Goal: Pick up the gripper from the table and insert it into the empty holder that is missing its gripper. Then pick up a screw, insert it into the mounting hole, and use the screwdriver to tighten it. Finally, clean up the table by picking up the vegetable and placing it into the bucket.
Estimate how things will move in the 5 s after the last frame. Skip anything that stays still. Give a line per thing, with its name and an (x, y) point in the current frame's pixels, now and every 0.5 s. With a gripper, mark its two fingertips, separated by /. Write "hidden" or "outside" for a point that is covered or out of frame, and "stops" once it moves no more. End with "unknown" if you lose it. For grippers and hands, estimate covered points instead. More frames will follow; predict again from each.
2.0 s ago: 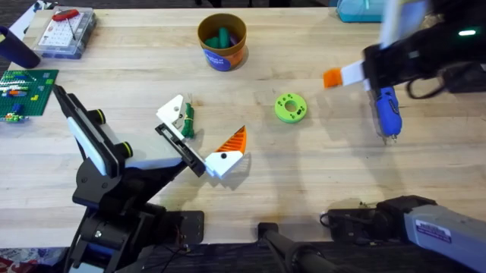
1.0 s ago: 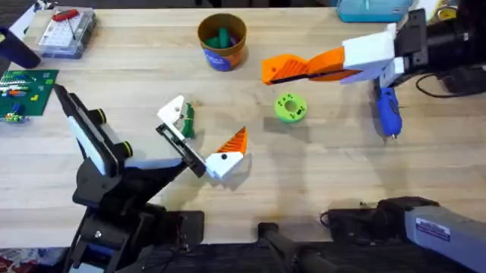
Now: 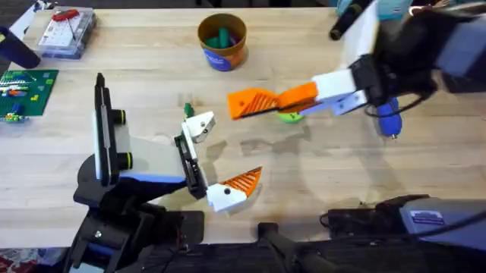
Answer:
orange gripper finger: (252, 103) (240, 116) (240, 126) (240, 132) (237, 133) (235, 131) (234, 131) (232, 136) (230, 140) (229, 144) (229, 145)
robot's right gripper: (283, 105)/(283, 105) (269, 119)/(269, 119) (270, 129)/(270, 129) (266, 131)/(266, 131) (263, 130)/(263, 130) (261, 136)/(261, 136) (263, 128)/(263, 128) (261, 134)/(261, 134) (260, 136)/(260, 136) (258, 141)/(258, 141) (258, 141)/(258, 141)

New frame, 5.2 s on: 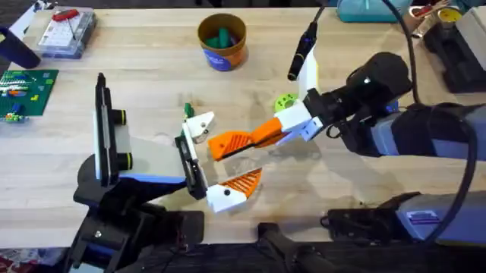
orange gripper finger: (229, 145) (227, 143) (226, 141) (225, 140) (224, 139) (222, 136) (219, 135) (216, 134) (214, 132) (213, 130) (212, 125)
robot's right gripper: (257, 141)/(257, 141) (255, 138)/(255, 138) (253, 132)/(253, 132) (251, 135)/(251, 135) (250, 135)/(250, 135) (249, 131)/(249, 131) (246, 132)/(246, 132) (238, 126)/(238, 126) (236, 124)/(236, 124) (235, 122)/(235, 122) (233, 115)/(233, 115)

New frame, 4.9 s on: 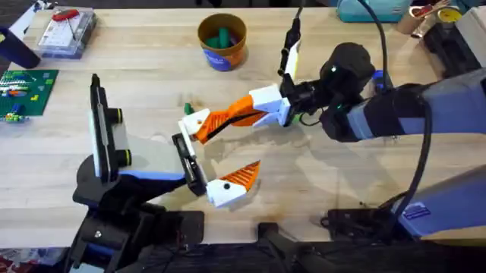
robot's right gripper: (234, 115)/(234, 115) (228, 112)/(228, 112) (226, 109)/(226, 109) (226, 109)/(226, 109) (219, 98)/(224, 122) (230, 96)/(233, 118) (248, 83)/(248, 108) (235, 94)/(235, 115) (228, 104)/(230, 120) (229, 111)/(229, 115) (229, 113)/(229, 113)

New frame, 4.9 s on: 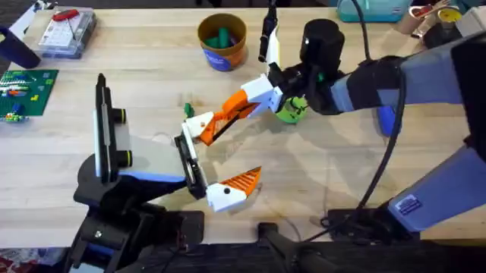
orange gripper finger: (215, 127) (215, 127) (215, 127) (214, 128) (213, 128) (220, 138) (220, 138) (220, 135) (219, 132) (215, 128) (212, 125)
robot's right gripper: (229, 113)/(229, 113) (229, 109)/(229, 116) (229, 108)/(230, 119) (227, 116)/(228, 120) (228, 119)/(228, 119) (236, 130)/(236, 130) (235, 138)/(235, 138) (235, 132)/(235, 132) (234, 124)/(234, 124) (226, 119)/(226, 119) (224, 118)/(224, 118)

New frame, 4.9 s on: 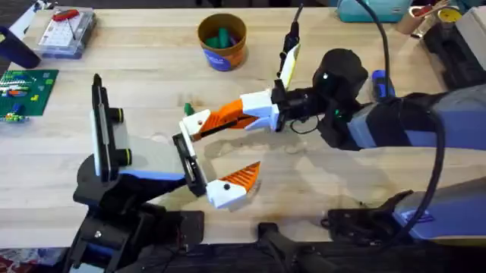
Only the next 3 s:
robot's right gripper: (224, 118)/(224, 118) (222, 114)/(224, 121) (219, 104)/(225, 125) (268, 64)/(275, 91) (321, 41)/(348, 55) (330, 60)/(371, 59) (317, 77)/(358, 74)

